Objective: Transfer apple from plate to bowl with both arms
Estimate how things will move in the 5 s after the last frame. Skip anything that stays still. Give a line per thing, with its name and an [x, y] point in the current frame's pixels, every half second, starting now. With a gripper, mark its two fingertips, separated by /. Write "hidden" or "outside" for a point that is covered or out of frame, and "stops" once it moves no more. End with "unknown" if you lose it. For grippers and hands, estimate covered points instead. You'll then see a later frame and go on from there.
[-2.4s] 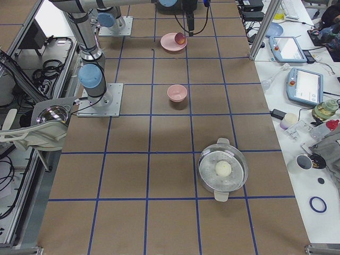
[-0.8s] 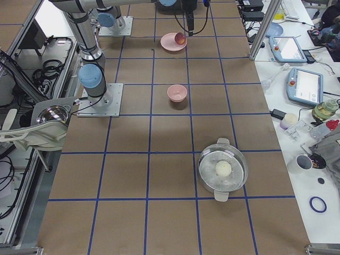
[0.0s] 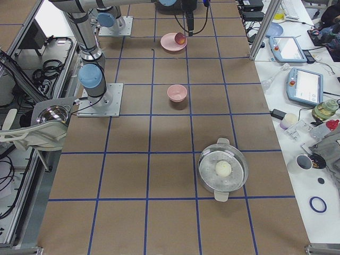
red apple: [180, 39] [180, 39] [180, 39] [180, 39] [180, 39] [180, 39] [180, 39] [180, 39] [181, 38] [186, 33] [188, 31]
small pink bowl: [177, 93] [177, 93] [177, 93] [177, 93] [177, 93] [177, 93] [177, 93] [177, 93] [177, 93] [177, 91] [180, 83]
robot's left gripper: outside outside outside outside [180, 7]/[183, 13] [178, 22]/[184, 27] [175, 32]/[183, 37] [175, 36]/[182, 41] [176, 37]/[182, 41] [181, 31]/[186, 34] [184, 27]/[188, 31]
robot's right gripper: [189, 27]/[191, 36] [189, 27]/[191, 36] [189, 27]/[191, 36] [190, 27]/[191, 36] [193, 37]/[195, 47] [190, 61]/[192, 72] [185, 81]/[186, 93] [179, 92]/[181, 102] [177, 97]/[177, 104] [178, 100]/[178, 101] [182, 94]/[182, 95]

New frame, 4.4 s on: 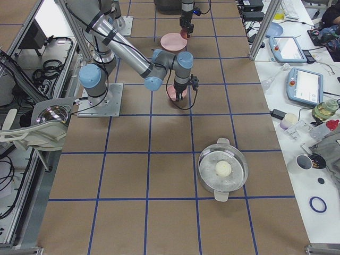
red apple: [185, 33] [188, 31] [189, 30] [189, 31] [190, 32] [188, 39] [185, 48] [182, 58] [179, 66] stops
small pink bowl: [177, 92] [180, 84] [182, 77] [180, 72] [178, 68] stops
robot's left gripper: [181, 32]/[186, 35] [184, 27]/[188, 32] [186, 26]/[188, 30] [187, 27]/[189, 31] [186, 29]/[188, 33] [183, 34]/[186, 38] [181, 46]/[183, 50] [181, 55]/[182, 59] [177, 62]/[179, 67] [177, 60]/[179, 66] [184, 43]/[184, 49]
robot's right gripper: [177, 100]/[178, 101] [182, 96]/[182, 97] [181, 80]/[181, 81] [178, 73]/[177, 73] [178, 71]/[177, 75] [188, 67]/[187, 76] [194, 45]/[194, 54] [192, 31]/[192, 41] stops

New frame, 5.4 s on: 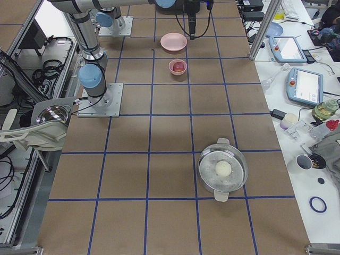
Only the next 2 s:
robot's left gripper: [185, 13]/[187, 18] outside outside outside outside

